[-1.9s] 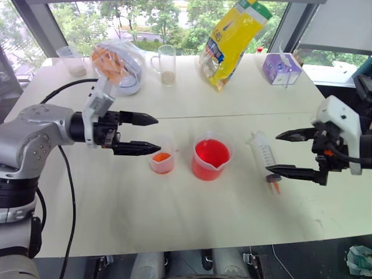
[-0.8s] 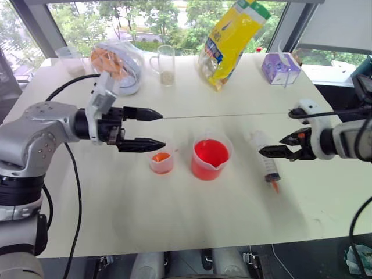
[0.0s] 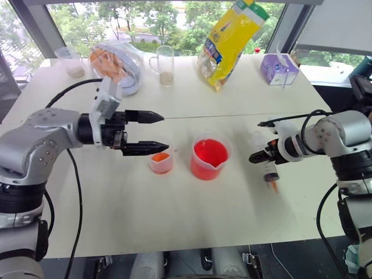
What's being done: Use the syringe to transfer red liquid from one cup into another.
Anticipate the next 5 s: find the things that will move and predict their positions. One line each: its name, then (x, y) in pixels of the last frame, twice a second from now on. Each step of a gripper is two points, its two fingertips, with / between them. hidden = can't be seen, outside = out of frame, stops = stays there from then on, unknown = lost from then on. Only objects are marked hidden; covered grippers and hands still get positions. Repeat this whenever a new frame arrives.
large clear plastic syringe: (265, 158) (262, 154) (264, 77) (218, 107) (211, 128) (210, 131) (209, 131) (210, 131) (211, 130) stops
left gripper: (169, 146)/(164, 119) (170, 142)/(165, 115) (178, 129)/(176, 101) (189, 121)/(189, 92) (202, 118)/(200, 90) (209, 115)/(206, 95) (209, 106)/(204, 99) (213, 103)/(208, 96) (213, 101)/(208, 94) (214, 99)/(208, 92) (215, 96)/(209, 90)
right gripper: (249, 160)/(263, 154) (251, 156)/(262, 149) (248, 83)/(265, 78) (204, 116)/(220, 106) (199, 135)/(215, 123) (197, 139)/(213, 126) (197, 139)/(213, 127) (198, 139)/(215, 127) stops

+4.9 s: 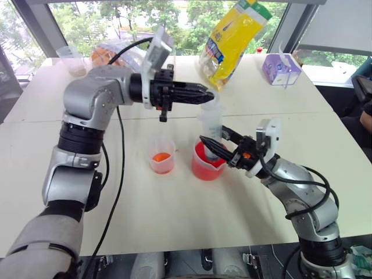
large clear plastic syringe: (212, 127) (212, 129) (212, 120) (209, 91) (173, 86) (151, 100) (150, 103) (149, 103) (149, 103) (153, 102) (152, 105)
left gripper: (214, 96)/(209, 90) (215, 94)/(210, 88) (209, 100)/(205, 80) (180, 72)/(174, 46) (144, 24)/(132, 10) (145, 55)/(135, 32) (145, 69)/(135, 41) (142, 71)/(132, 42) (138, 70)/(127, 41) (146, 64)/(138, 50) (150, 65)/(145, 60)
right gripper: (199, 137)/(216, 124) (200, 140)/(216, 128) (200, 133)/(216, 122) (196, 110)/(214, 98) (161, 106)/(178, 94) (141, 119)/(157, 107) (141, 123)/(156, 110) stops

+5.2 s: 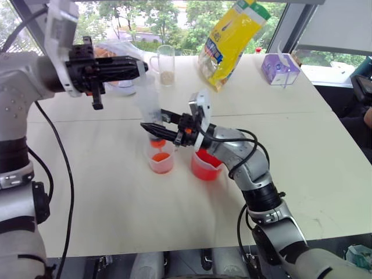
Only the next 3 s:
large clear plastic syringe: (150, 107) (147, 110) (150, 104) (172, 86) (221, 116) (270, 145) (261, 151)
left gripper: (148, 68)/(143, 62) (143, 75)/(138, 68) (141, 84)/(135, 71) (146, 95)/(137, 70) (158, 110)/(151, 85) (171, 125)/(166, 99) (172, 133)/(166, 107)
right gripper: (140, 124)/(155, 112) (136, 122)/(151, 110) (138, 115)/(154, 104) (158, 95)/(176, 86) (208, 120)/(224, 114) (258, 145)/(271, 142) (250, 146)/(270, 141)

